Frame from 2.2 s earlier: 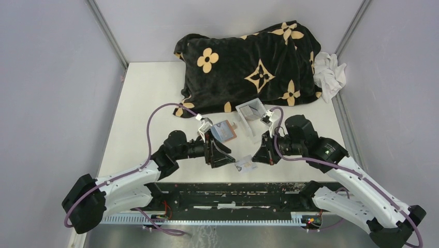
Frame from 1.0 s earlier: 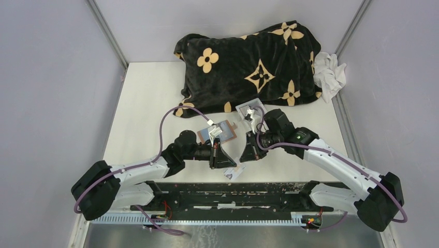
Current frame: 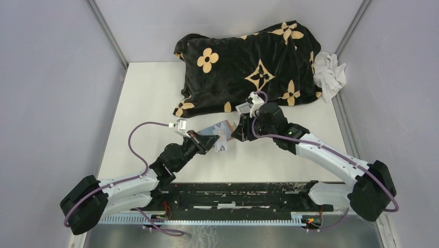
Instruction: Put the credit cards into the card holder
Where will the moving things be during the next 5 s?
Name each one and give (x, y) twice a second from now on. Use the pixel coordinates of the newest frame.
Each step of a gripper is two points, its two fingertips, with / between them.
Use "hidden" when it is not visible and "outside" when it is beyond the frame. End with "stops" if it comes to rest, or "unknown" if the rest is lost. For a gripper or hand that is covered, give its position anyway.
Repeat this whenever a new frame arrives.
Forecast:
silver credit card: (220, 140) (217, 132) (217, 129) (214, 127) (214, 127) (219, 129) stops
robot's left gripper: (218, 135)/(218, 135) (213, 129)/(213, 129) (212, 126)/(212, 126) (209, 128)/(211, 126) (198, 137)/(202, 133) (199, 139)/(202, 136) stops
robot's right gripper: (231, 135)/(238, 133) (221, 130)/(227, 129) (217, 133)/(219, 133) (217, 129)/(217, 129) (216, 125)/(216, 125) (222, 131)/(222, 131) stops

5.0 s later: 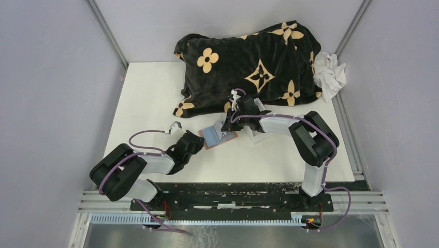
silver credit card: (221, 129) (221, 130) (221, 131) (221, 132) (223, 133) (225, 135) (228, 136) (230, 138) (230, 138) (229, 138) (221, 140)
robot's right gripper: (222, 130)/(222, 130) (222, 131)/(222, 131) (222, 132)/(222, 132) (222, 134)/(222, 134) (221, 134)/(221, 134) (216, 137)/(219, 137) (218, 140)/(225, 138) (221, 141)/(228, 139) (219, 141)/(225, 139) (218, 142)/(224, 140) (210, 143)/(216, 142)

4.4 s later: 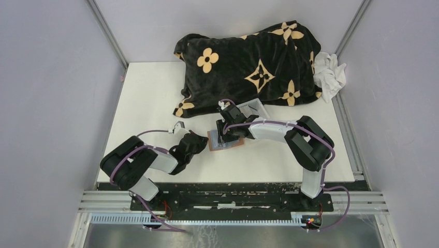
brown card holder with blue sleeves: (226, 138) (218, 141) (211, 143) (204, 144) stops
silver credit card: (230, 138) (222, 140) (215, 142) (209, 144) (210, 142) stops
robot's left gripper: (207, 138)/(207, 138) (199, 142)/(199, 142) (186, 144)/(187, 143) (182, 148)/(183, 147) (182, 148)/(183, 147) (187, 143)/(188, 142) (189, 143)/(192, 140) (188, 144)/(199, 135) stops
robot's right gripper: (218, 142)/(224, 140) (211, 143)/(216, 142) (199, 147)/(204, 145) (199, 145)/(206, 141) (214, 127)/(222, 123) (238, 105)/(248, 103) (246, 104)/(257, 103) (244, 107)/(254, 107) (244, 108)/(251, 108) (244, 107)/(249, 108) (244, 109)/(247, 109)

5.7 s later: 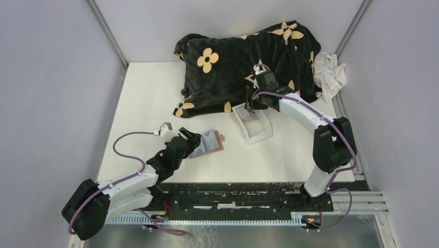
silver credit card: (248, 114) (248, 114) (246, 115) (242, 116) hidden hidden hidden hidden hidden (239, 157) (237, 158)
robot's left gripper: (190, 142)/(199, 135) (190, 143)/(200, 136) (191, 143)/(200, 136) (192, 142)/(201, 135) (192, 141)/(201, 135) (192, 142)/(201, 135) (193, 141)/(202, 134) (204, 132)/(214, 130) (222, 137)/(231, 141) (232, 145)/(236, 151) (236, 152)/(236, 153)
robot's right gripper: (246, 107)/(253, 107) (244, 111)/(252, 111) (243, 110)/(246, 111) (243, 110)/(244, 110) (242, 109)/(244, 110) (249, 111)/(249, 111) (253, 111)/(253, 111) (249, 106)/(249, 106) (246, 137)/(246, 137) (244, 148)/(244, 148) (239, 148)/(239, 148)

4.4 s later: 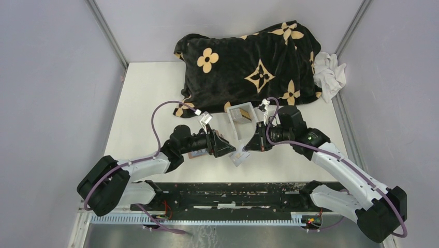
silver credit card: (239, 157) (237, 158) (235, 158) (212, 142) (197, 140) (188, 142) (189, 142) (189, 143) (189, 145) stops
robot's left gripper: (230, 143)/(235, 149) (235, 151)/(236, 154) (235, 153)/(235, 153) (212, 138)/(212, 138) (193, 136)/(193, 136) (183, 138)/(183, 138) (183, 139)/(183, 139) (183, 139)/(183, 139) stops
robot's right gripper: (245, 148)/(245, 148) (240, 148)/(240, 148) (238, 148)/(239, 147) (228, 132)/(233, 130) (219, 106)/(231, 101) (215, 113)/(215, 113) (210, 127)/(210, 127) (210, 129)/(210, 129) stops

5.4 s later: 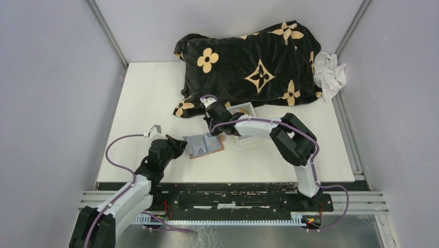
silver credit card: (193, 145) (195, 143) (197, 143) (199, 143) (200, 143) (202, 144) (205, 143) (203, 141) (201, 144) stops
robot's left gripper: (186, 142)/(186, 142) (188, 140)/(188, 140) (193, 138)/(193, 138) (195, 137)/(195, 137) (197, 138)/(197, 138) (200, 139)/(200, 139) (203, 137)/(203, 137) (199, 136)/(199, 136) (197, 139)/(197, 139) stops
robot's right gripper: (211, 130)/(211, 130) (211, 131)/(211, 131) (212, 131)/(212, 131) (212, 130)/(212, 130) (213, 130)/(213, 130) (215, 128)/(215, 128) (216, 124)/(216, 124) (213, 128)/(213, 128) (213, 133)/(213, 133) stops

